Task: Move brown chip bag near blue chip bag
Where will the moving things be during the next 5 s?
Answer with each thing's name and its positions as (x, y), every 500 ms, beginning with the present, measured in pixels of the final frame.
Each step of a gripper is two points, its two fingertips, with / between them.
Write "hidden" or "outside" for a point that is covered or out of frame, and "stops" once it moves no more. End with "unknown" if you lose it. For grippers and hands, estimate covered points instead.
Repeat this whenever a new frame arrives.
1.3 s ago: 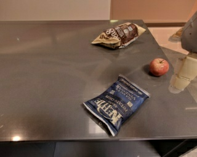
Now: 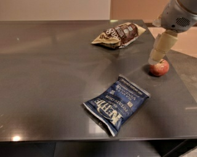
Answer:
brown chip bag: (119, 36) (119, 36) (119, 36) (119, 36) (119, 36) (119, 36) (119, 36) (119, 37) (119, 37) (113, 40) (109, 45)
robot gripper: (152, 63)/(154, 24) (139, 53)/(145, 20) (128, 49)/(137, 20) (119, 48)/(129, 22) (113, 49)/(124, 24) (109, 50)/(119, 26) (106, 50)/(115, 29) (110, 47)/(115, 37) (112, 46)/(114, 41) (110, 48)/(112, 43) (108, 52)/(110, 47)

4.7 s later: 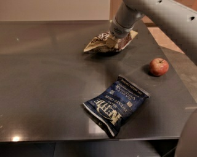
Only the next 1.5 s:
brown chip bag: (111, 41) (108, 47) (105, 53) (103, 56)
robot gripper: (109, 48)/(111, 43) (108, 54)/(110, 49) (106, 60)/(108, 55) (105, 64)/(107, 59)

